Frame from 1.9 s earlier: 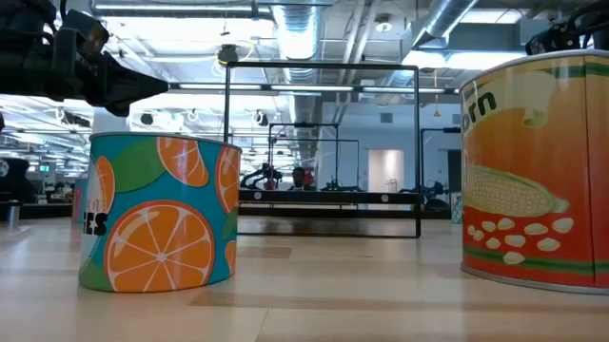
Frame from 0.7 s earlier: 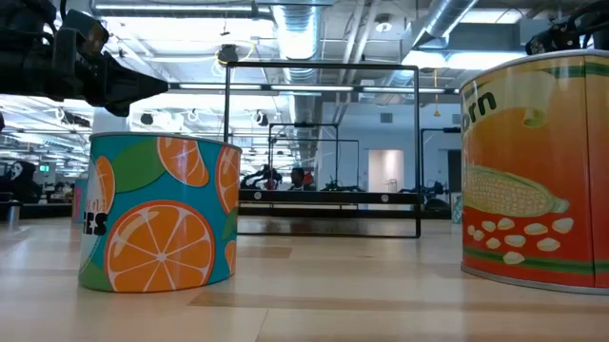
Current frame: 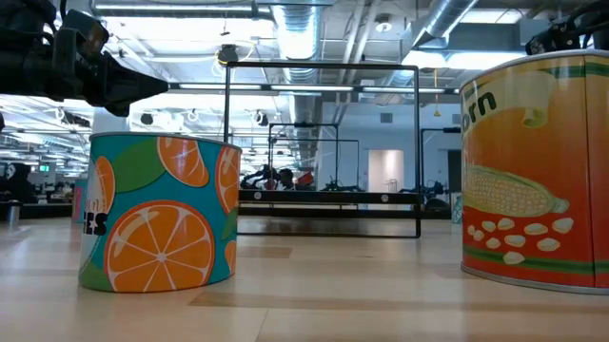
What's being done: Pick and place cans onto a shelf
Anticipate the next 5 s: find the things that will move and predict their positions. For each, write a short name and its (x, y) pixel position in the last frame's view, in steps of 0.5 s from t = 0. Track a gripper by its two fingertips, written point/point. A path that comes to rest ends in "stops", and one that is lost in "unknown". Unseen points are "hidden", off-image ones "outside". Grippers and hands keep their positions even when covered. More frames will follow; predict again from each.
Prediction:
yellow can: hidden hidden hidden hidden hidden hidden hidden (410, 149) (352, 154) (347, 171) (344, 170)
robot's right gripper: (465, 113)/(465, 114) (466, 92)/(465, 94) (456, 97)/(456, 97) (487, 108)/(488, 109) (517, 159)/(519, 158) (513, 186)/(515, 181) (485, 159)/(486, 159) (396, 111)/(396, 111) (342, 143)/(342, 143) (343, 154)/(343, 154) (339, 154)/(339, 154)

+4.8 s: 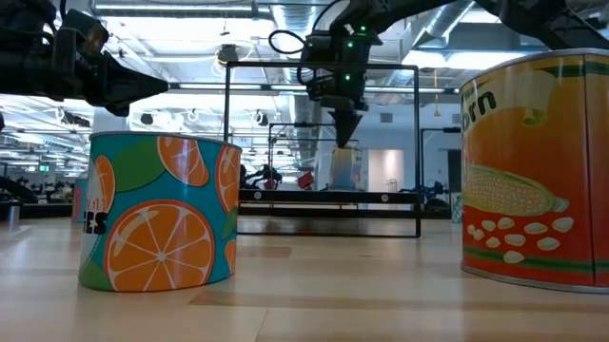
robot's left gripper: (167, 90)/(167, 90) (167, 90)/(167, 90) (167, 90)/(167, 90) (167, 90)/(167, 90) (167, 90)/(167, 90) (167, 90)/(167, 90) (167, 90)/(167, 90) (167, 89)/(167, 89) (167, 97)/(167, 97) (155, 124)/(155, 124) (115, 163)/(116, 163)
robot's right gripper: (340, 154)/(340, 154) (338, 154)/(338, 154) (337, 154)/(338, 153) (338, 151)/(340, 151) (325, 116)/(325, 116) (355, 96)/(355, 96) (395, 96)/(395, 96) (424, 96)/(424, 97) (423, 100)/(423, 101) stops

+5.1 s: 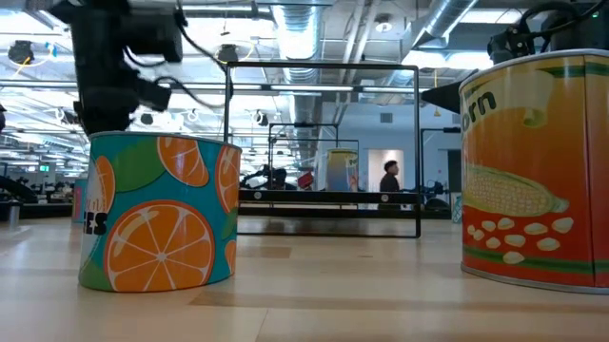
blue and pink can: (91, 201) (95, 201) (203, 135) (273, 135) (327, 157) (347, 169) (345, 174) (344, 179) stops
robot's left gripper: (111, 172)/(112, 173) (108, 188)/(107, 190) (206, 117)/(207, 117) (303, 108)/(303, 108) (334, 147)/(334, 147) (338, 164)/(338, 164) (339, 165)/(340, 166) (340, 163)/(341, 164) (343, 160)/(344, 161) (320, 157)/(320, 157) (322, 159)/(322, 159)

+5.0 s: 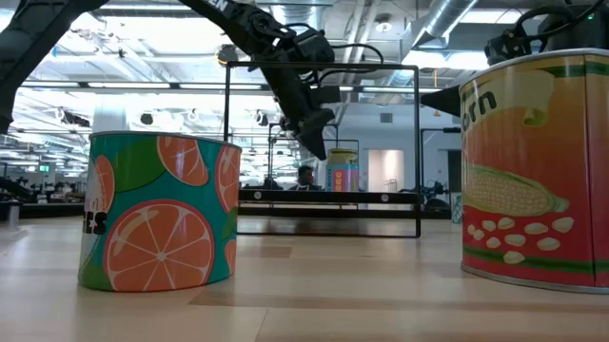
blue and pink can: (344, 180) (344, 180) (350, 180) (356, 179) (360, 179) stops
robot's left gripper: (323, 159)/(323, 159) (325, 158)/(325, 158) (330, 171)/(330, 171) (335, 170)/(335, 170) (333, 160)/(333, 160) (322, 130)/(322, 130) (274, 102)/(274, 102) (249, 109)/(249, 109) stops
robot's right gripper: (421, 106)/(421, 107) (421, 106)/(421, 107) (421, 105)/(421, 106) (421, 106)/(421, 106) (421, 106)/(421, 106) (406, 145)/(406, 145) (385, 175)/(385, 175) (384, 170)/(384, 170) (385, 172)/(385, 172) (383, 170)/(383, 170) (384, 177)/(384, 177)

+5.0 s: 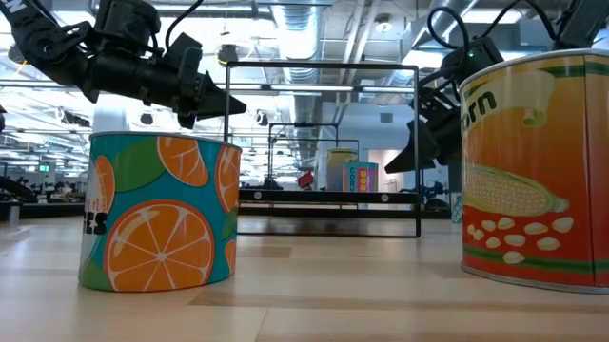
blue and pink can: (361, 179) (361, 179) (361, 179) (361, 179) (360, 179) (354, 179) (349, 179) stops
robot's right gripper: (384, 177)/(385, 177) (385, 177)/(385, 177) (385, 177)/(385, 177) (383, 172)/(383, 172) (370, 183)/(370, 183) (365, 188)/(366, 188) (385, 154)/(385, 154) (411, 105)/(411, 105) (444, 48)/(444, 48) (497, 46)/(497, 46) outside

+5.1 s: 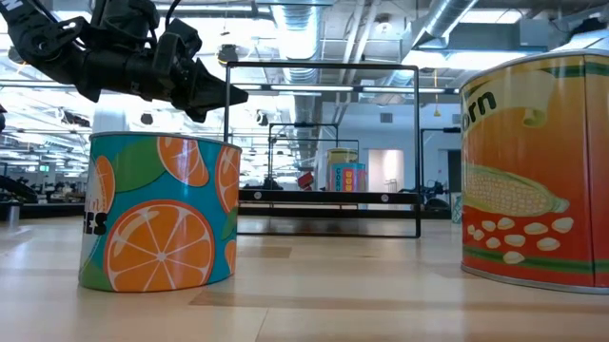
green patterned can: hidden hidden hidden hidden hidden (394, 120) (360, 161) (356, 173) stops
robot's right gripper: outside outside outside outside (505, 86)/(505, 86) (387, 111)/(387, 111) (372, 162)/(371, 162) (365, 168)/(364, 168) (359, 167)/(358, 166) (359, 167)/(358, 167) (353, 166)/(352, 165)

